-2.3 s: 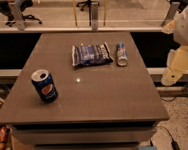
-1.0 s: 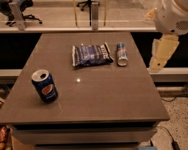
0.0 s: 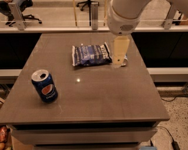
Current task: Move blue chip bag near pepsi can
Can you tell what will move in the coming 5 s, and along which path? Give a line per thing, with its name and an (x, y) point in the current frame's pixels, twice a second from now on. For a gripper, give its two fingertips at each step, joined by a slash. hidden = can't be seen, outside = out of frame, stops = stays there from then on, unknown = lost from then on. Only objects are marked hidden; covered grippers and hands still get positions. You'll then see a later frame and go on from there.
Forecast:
robot gripper: (116, 67)/(105, 23) (108, 68)/(100, 28) (100, 69)/(95, 33) (98, 71)/(93, 37) (96, 71)/(93, 40) (95, 71)/(92, 41) (95, 71)/(92, 42) (94, 72)/(92, 43) (94, 71)/(92, 46) (94, 70)/(92, 50) (94, 68)/(93, 55)

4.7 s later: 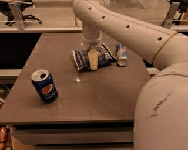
blue chip bag: (94, 57) (94, 57) (92, 56) (89, 54) (86, 52) (81, 54) (76, 55) (74, 58) (71, 61) (70, 64) (69, 67)
robot gripper: (94, 69)/(92, 52) (94, 67)/(93, 56) (92, 65)/(91, 57) (89, 63)/(89, 56) (87, 61)/(86, 55) (82, 63)/(81, 56) (78, 65)/(77, 58) (76, 67)/(76, 61) (74, 70)/(74, 63) (73, 73)/(73, 66) (72, 76)/(72, 69)

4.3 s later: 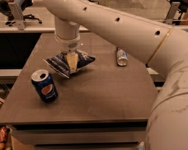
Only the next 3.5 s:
blue chip bag: (70, 63) (69, 66) (68, 69) (68, 71) (67, 73) (67, 75) stops
blue pepsi can: (45, 86) (45, 86) (45, 86) (45, 86) (43, 87) (42, 88) stops
robot gripper: (73, 72)/(73, 65) (72, 75)/(72, 68) (71, 78)/(71, 71) (70, 81)/(70, 73) (69, 83)/(69, 76) (69, 85)/(69, 77) stops

